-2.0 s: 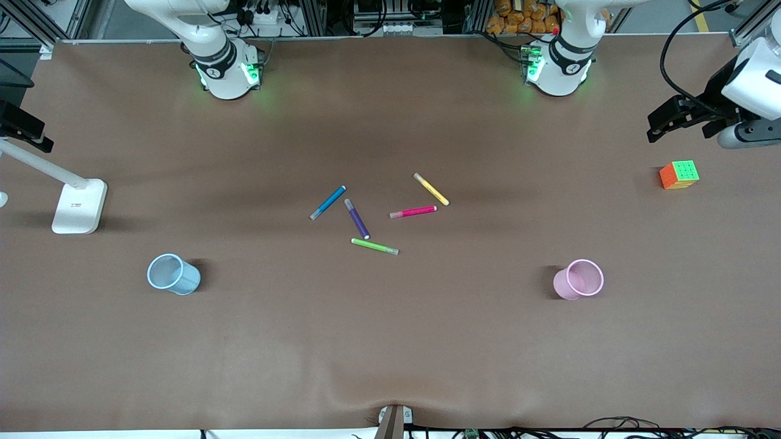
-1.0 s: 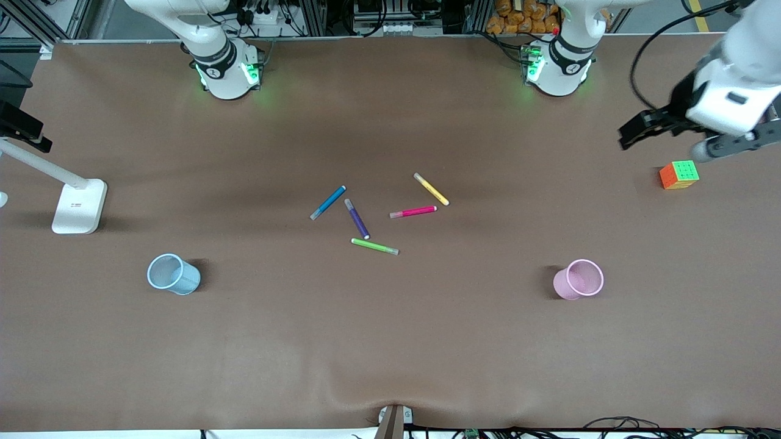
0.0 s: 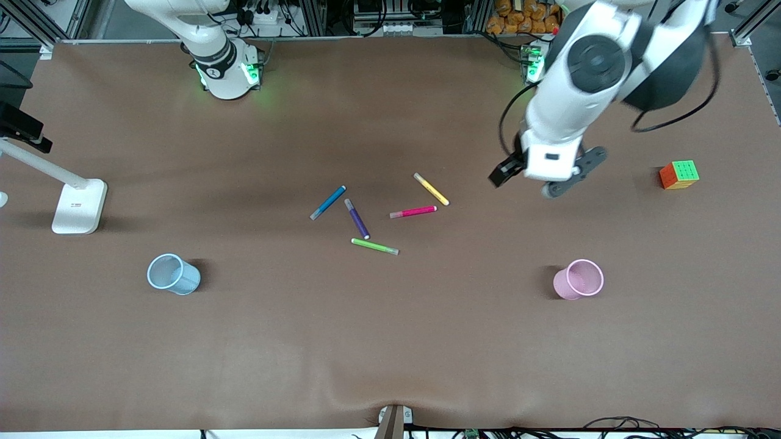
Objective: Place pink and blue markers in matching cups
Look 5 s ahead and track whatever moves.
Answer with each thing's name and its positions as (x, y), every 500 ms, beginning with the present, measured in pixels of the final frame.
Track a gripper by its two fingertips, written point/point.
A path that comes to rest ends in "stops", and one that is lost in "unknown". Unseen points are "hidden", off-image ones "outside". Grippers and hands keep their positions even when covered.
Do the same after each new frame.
pink marker: (414, 212) (414, 212) (414, 212) (414, 212) (414, 212) (414, 212) (414, 212) (414, 212) (414, 220) (440, 235) (508, 242)
robot's left gripper: (501, 182)/(533, 157) (451, 199)/(476, 172) (422, 218)/(440, 190) (406, 219)/(417, 190) (412, 221)/(418, 192) (413, 222)/(418, 198) (410, 221)/(414, 201) (404, 214)/(407, 199) (404, 219)/(405, 214) (431, 235)/(433, 229) (504, 239)/(508, 234)
robot's right gripper: outside/(49, 149) outside/(50, 150) outside/(46, 156) (24, 177)/(72, 179) (43, 195)/(87, 199) (63, 187)/(99, 201) (103, 190)/(138, 208) (162, 184)/(195, 207) (217, 189)/(244, 214) (260, 192)/(283, 216) (290, 193)/(311, 215)

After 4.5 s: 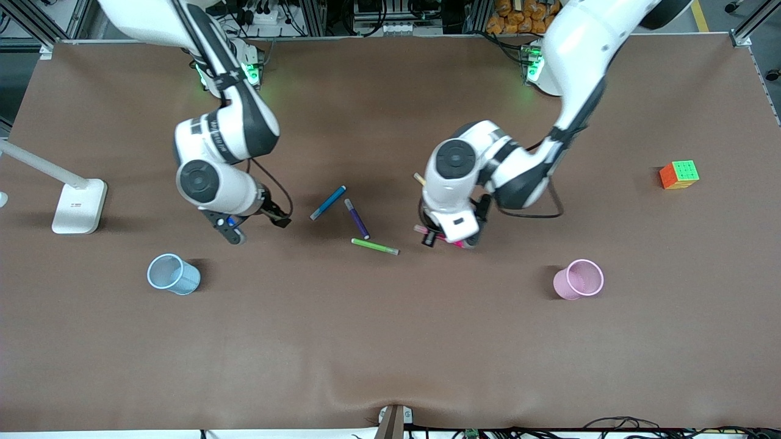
pink marker: (442, 237) (510, 242) (541, 243) (572, 244) (582, 250) (582, 257) (582, 263) (579, 267) (578, 269) (577, 278) (576, 280)
blue marker: (328, 202) (328, 202) (328, 202) (328, 202) (321, 198) (277, 212) (216, 235) hidden (174, 274) stops
robot's left gripper: (434, 235)/(436, 230) (511, 239)/(514, 233) (556, 237)/(560, 233) (572, 241)/(575, 237) (580, 250)/(583, 244) (576, 256)/(577, 250) (582, 264)/(583, 258) (579, 268)/(579, 262) (578, 269)/(578, 263) (579, 276)/(579, 257) (597, 291)/(597, 256)
robot's right gripper: (263, 192)/(286, 216) (292, 194)/(312, 215) (313, 203)/(324, 215) (318, 208)/(322, 211) (314, 203)/(318, 207) (268, 216)/(272, 221) (186, 252)/(192, 255) (147, 273)/(154, 276) (135, 292)/(143, 294) (136, 298)/(143, 301) (137, 300)/(144, 303)

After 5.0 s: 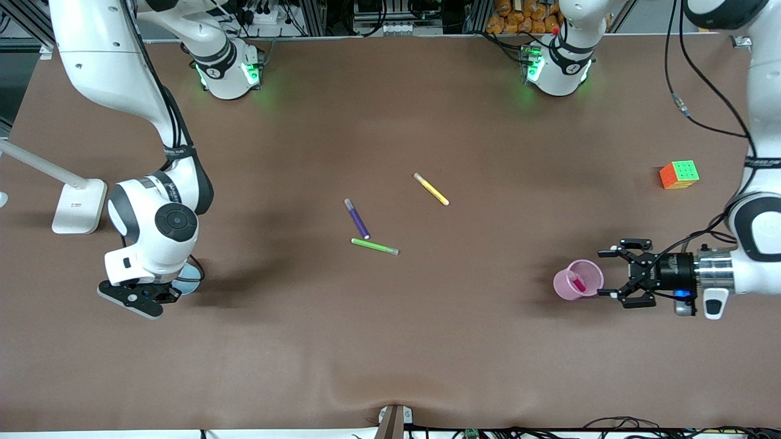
robot's left gripper: (598, 291)/(599, 256) (612, 273)/(617, 239) (630, 237)/(645, 206) (650, 200)/(687, 176) (662, 163)/(708, 144) (661, 161)/(708, 142) (670, 143)/(720, 129) (655, 126)/(705, 116) (659, 126)/(708, 117) stops
robot's right gripper: (138, 299)/(144, 302) (132, 293)/(154, 304) (119, 294)/(156, 311) (83, 289)/(122, 304) (88, 264)/(124, 281) (53, 213)/(95, 229) (17, 166)/(65, 181) (12, 146)/(61, 157) (18, 131)/(67, 137) stops

